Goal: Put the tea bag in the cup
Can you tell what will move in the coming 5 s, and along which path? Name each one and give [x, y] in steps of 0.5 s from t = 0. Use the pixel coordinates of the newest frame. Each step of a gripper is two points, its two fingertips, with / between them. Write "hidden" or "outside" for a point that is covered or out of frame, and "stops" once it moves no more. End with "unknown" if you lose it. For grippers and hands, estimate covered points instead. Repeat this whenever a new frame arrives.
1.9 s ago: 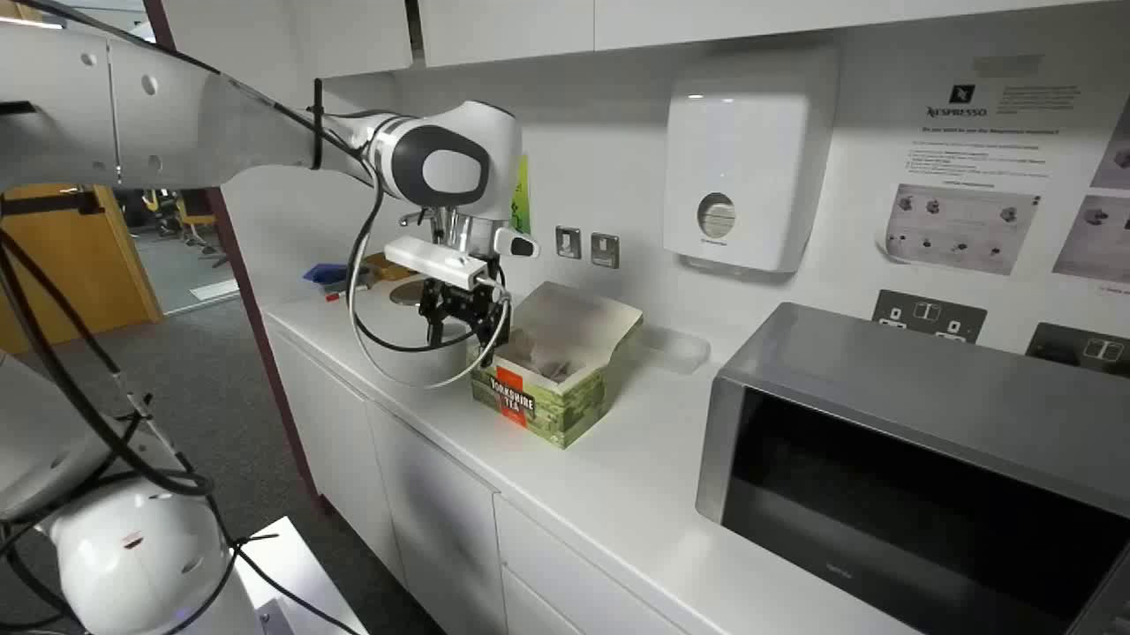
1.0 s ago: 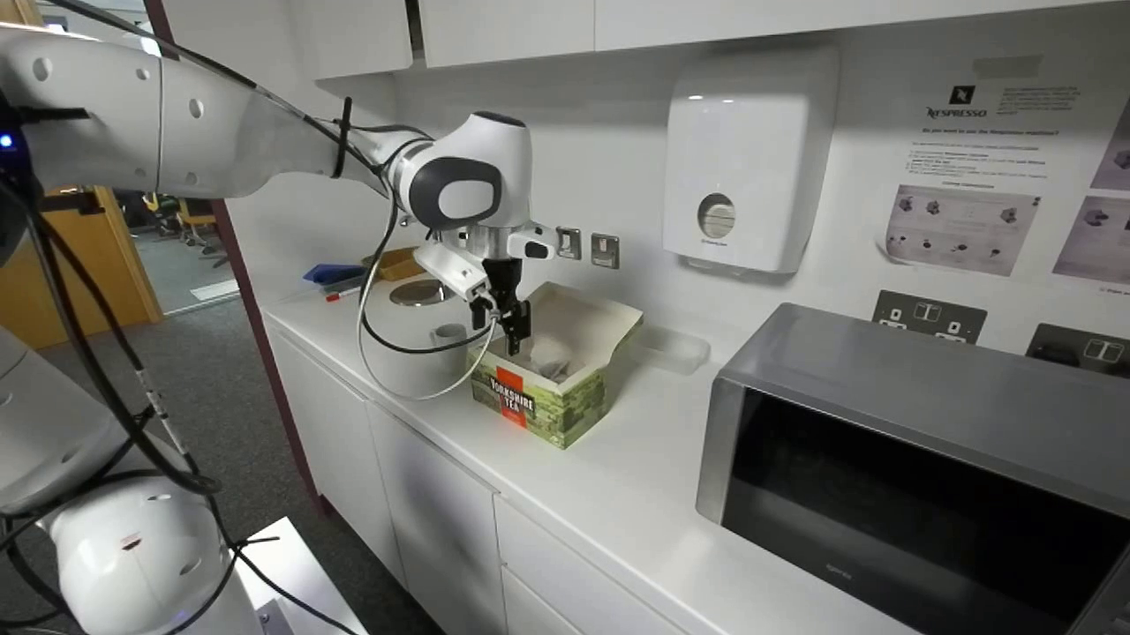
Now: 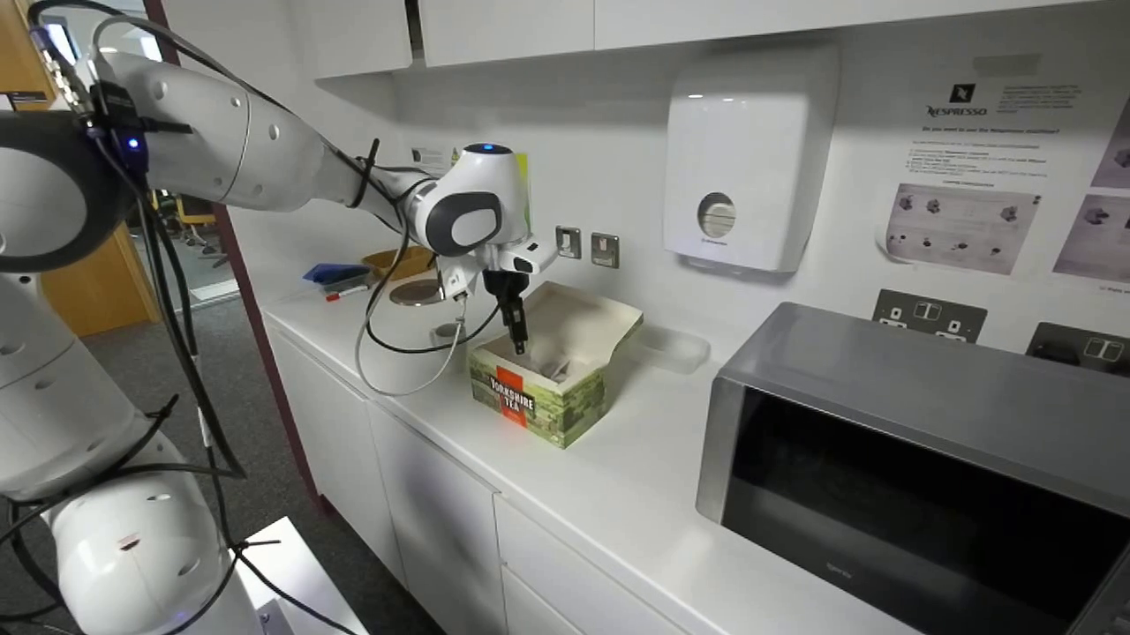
tea bag: [553, 370] [553, 370] [553, 370] [553, 370] [553, 370] [553, 370] [552, 370] [551, 370] [549, 369] [536, 350] [513, 330]
gripper: [521, 354]/[511, 327] [531, 354]/[522, 326] [539, 358]/[540, 328] [540, 361]/[546, 332] [542, 367]/[548, 338] [542, 370]/[548, 343] [539, 372]/[545, 347] [540, 369]/[543, 358] [541, 362]/[541, 361] [529, 341]/[529, 341] [506, 320]/[506, 320]

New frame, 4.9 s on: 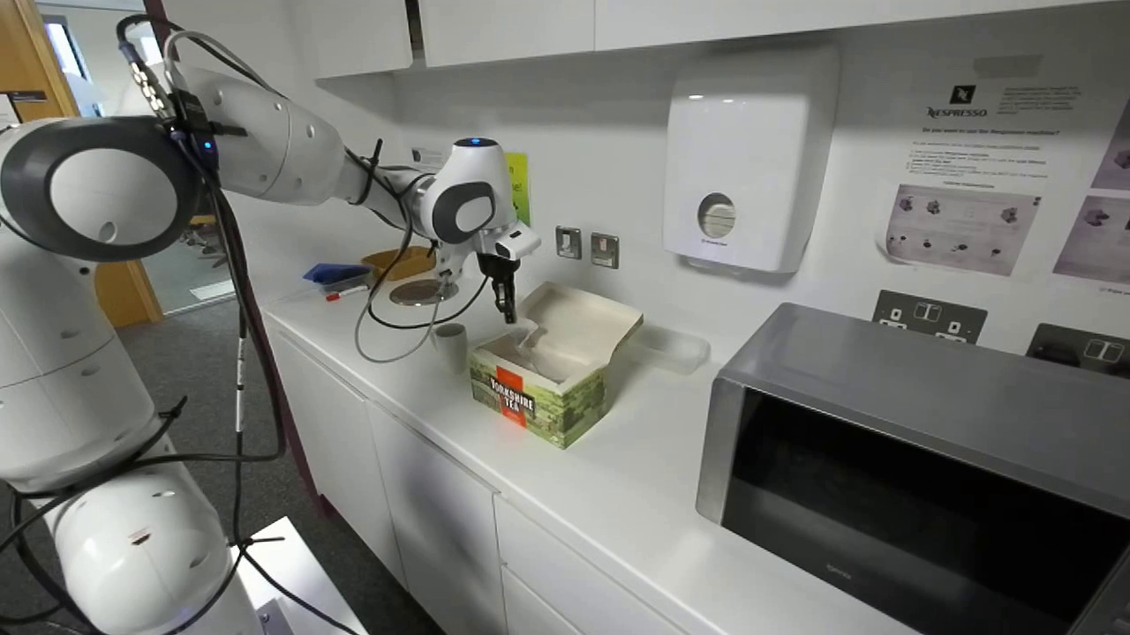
tea bag: [521, 332] [493, 326] [470, 326] [453, 327] [447, 324] [449, 323] [452, 325] [453, 328] [452, 333] hidden hidden
gripper: [513, 323]/[513, 323] [484, 317]/[484, 316] [463, 317]/[463, 317] [449, 317]/[449, 317] [440, 314]/[440, 313] [443, 309]/[443, 309] [450, 314]/[450, 314] [449, 319]/[449, 318] [451, 322]/[450, 322] [452, 329]/[452, 329] [454, 332]/[453, 332]

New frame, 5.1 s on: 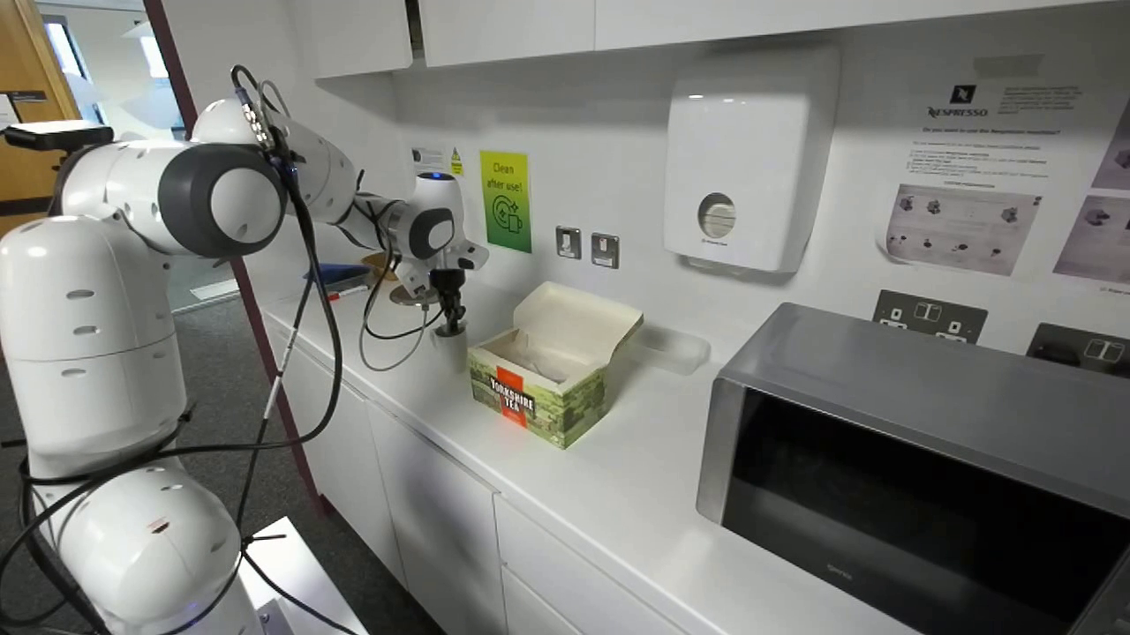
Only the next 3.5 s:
gripper: [454, 332]/[453, 331] [452, 333]/[451, 333] [453, 336]/[453, 335] [457, 337]/[453, 332] [457, 329]/[446, 315] [457, 320]/[442, 303] [457, 311]/[441, 294] [446, 305]/[430, 290]

